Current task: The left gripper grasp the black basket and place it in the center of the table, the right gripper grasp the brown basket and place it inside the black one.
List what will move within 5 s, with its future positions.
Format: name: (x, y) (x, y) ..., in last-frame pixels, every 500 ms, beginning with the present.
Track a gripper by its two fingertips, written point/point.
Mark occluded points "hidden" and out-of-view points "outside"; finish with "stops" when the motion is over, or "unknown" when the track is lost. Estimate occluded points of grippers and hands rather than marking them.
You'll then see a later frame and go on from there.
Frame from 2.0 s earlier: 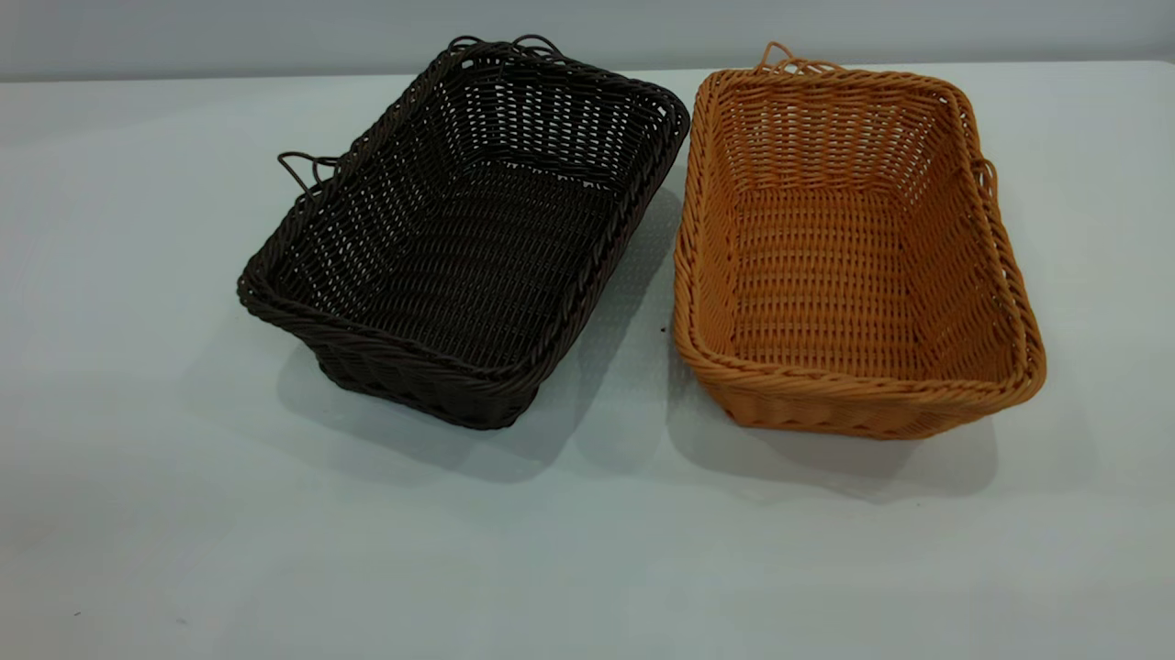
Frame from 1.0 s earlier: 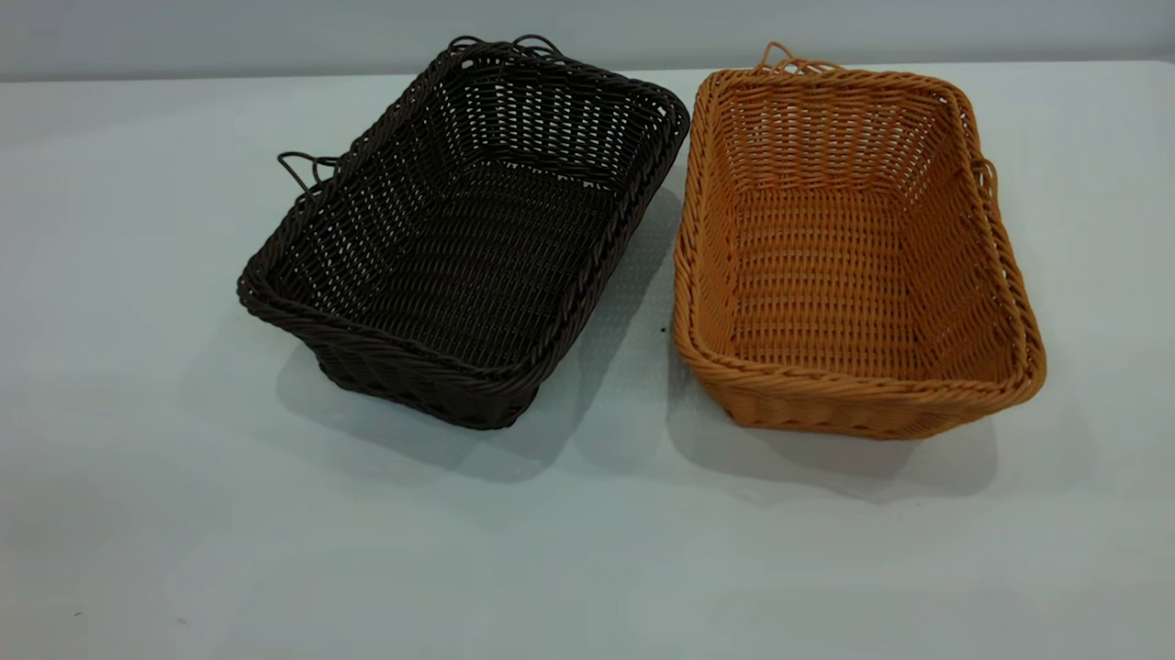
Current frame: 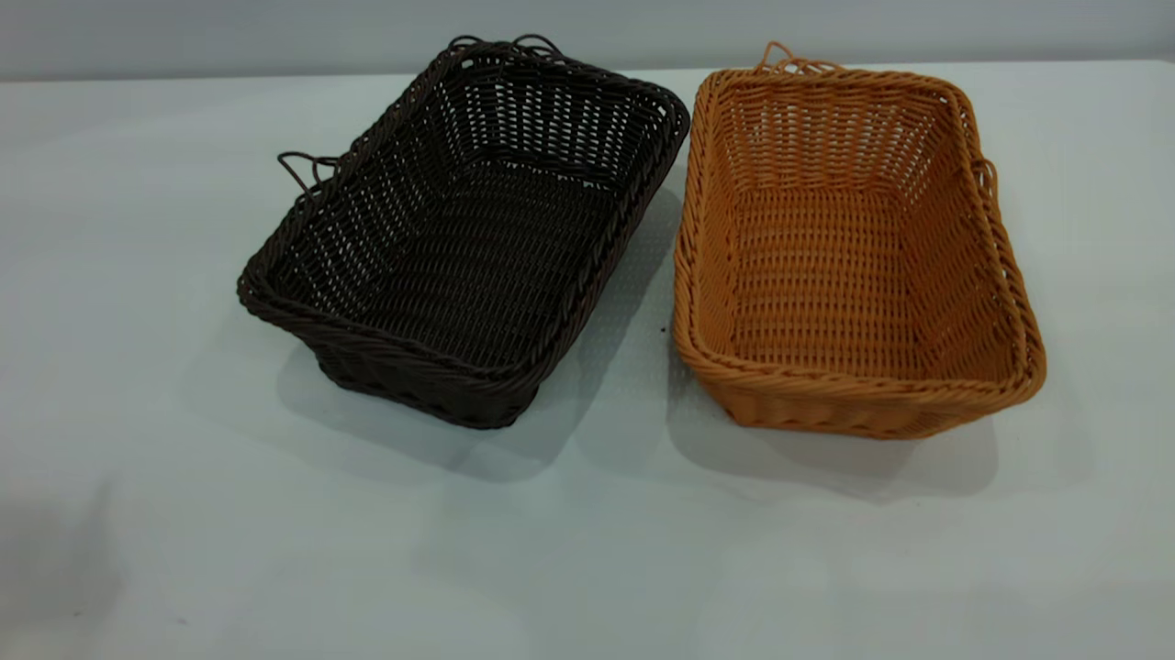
black wicker basket: (468, 235) (468, 235) (468, 235) (468, 235) (466, 207) (451, 168) (420, 173) (457, 240) (533, 325) (536, 330) (540, 335)
brown wicker basket: (846, 251) (846, 251) (846, 251) (846, 251) (849, 251) (828, 233) (865, 153) (964, 56) (1030, 7) (828, 90) (626, 173)
robot's left gripper: outside outside (393, 31)/(463, 45) (438, 126)/(493, 140) (474, 140)/(483, 142) (464, 23)/(473, 26) (447, 25)/(456, 29) (553, 96)/(558, 104) (681, 183)/(681, 193) (679, 118)/(691, 179) outside
robot's right gripper: outside outside outside (1039, 305)/(1140, 361) (858, 333)/(926, 413) (827, 348)/(873, 416) (941, 298)/(947, 308) (1158, 49)/(1162, 59) outside outside (988, 126)/(995, 134)

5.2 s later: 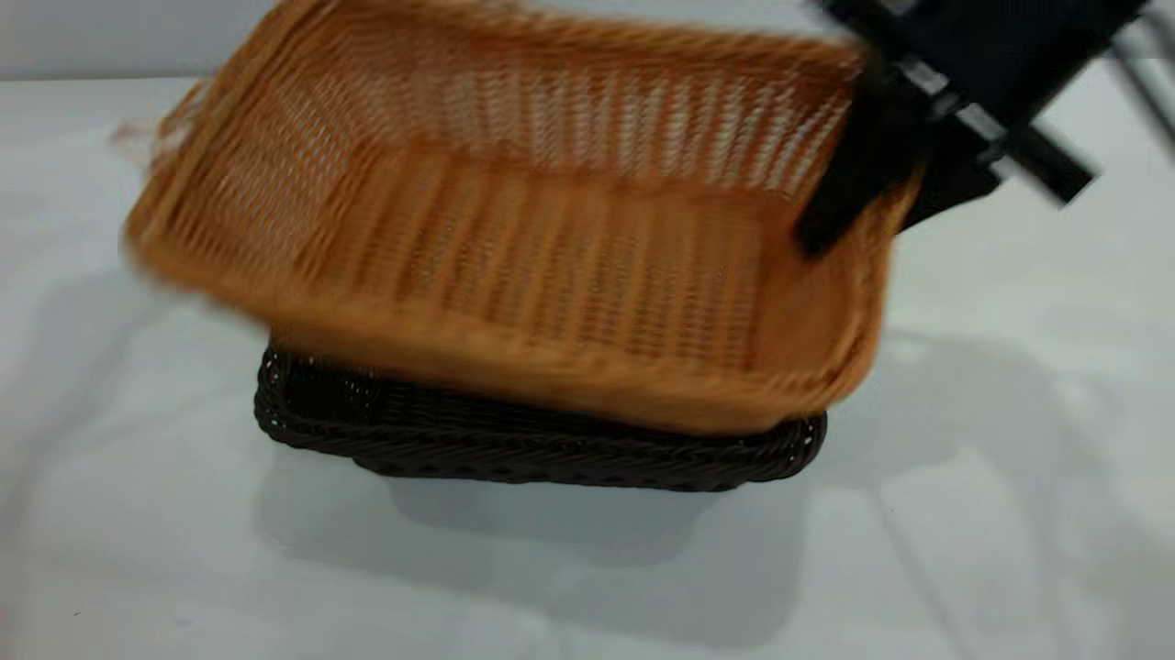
brown wicker basket: (529, 213) (487, 237) (537, 281) stops
robot's right gripper: (831, 224)/(840, 230) (745, 266)/(753, 270) (758, 246)/(793, 262) (772, 216)/(861, 235) outside outside outside outside outside outside outside

